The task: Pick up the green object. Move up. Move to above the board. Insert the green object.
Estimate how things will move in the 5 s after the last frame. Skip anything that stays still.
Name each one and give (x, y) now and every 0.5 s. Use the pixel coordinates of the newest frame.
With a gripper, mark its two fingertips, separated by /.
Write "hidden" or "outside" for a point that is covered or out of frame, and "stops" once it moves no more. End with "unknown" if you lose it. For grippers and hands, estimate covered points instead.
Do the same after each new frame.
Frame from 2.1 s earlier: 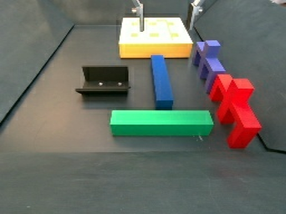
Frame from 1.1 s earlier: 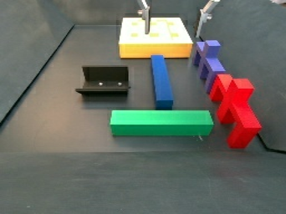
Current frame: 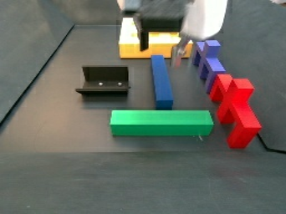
green rectangular bar: (161, 122) (161, 122) (161, 122) (161, 122) (161, 122) (161, 122) (161, 123) (161, 125) (160, 127) (159, 125) (157, 118)
gripper: (144, 48)/(173, 63) (150, 68)/(170, 87) (155, 83)/(165, 106) (162, 93)/(171, 120) (166, 102)/(174, 131) (169, 106)/(177, 137) (167, 109)/(174, 140) (169, 116)/(172, 130) (166, 116)/(168, 129) (166, 115)/(168, 128) (166, 107)/(168, 120)

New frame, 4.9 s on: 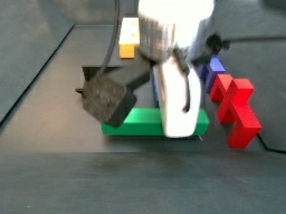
green rectangular bar: (155, 122) (163, 82) (168, 38) hidden hidden hidden hidden hidden hidden (164, 1) (162, 9)
gripper: (163, 111)/(166, 125) (172, 76)/(176, 90) outside outside outside outside outside outside outside outside (154, 2)/(165, 2)

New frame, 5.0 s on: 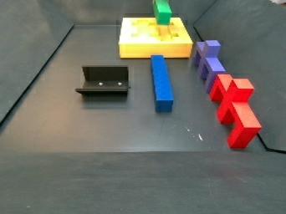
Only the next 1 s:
green rectangular bar: (162, 9) (164, 21) (165, 24)
gripper: (154, 2)/(165, 2) (156, 15)/(166, 15) (157, 18)/(167, 18)

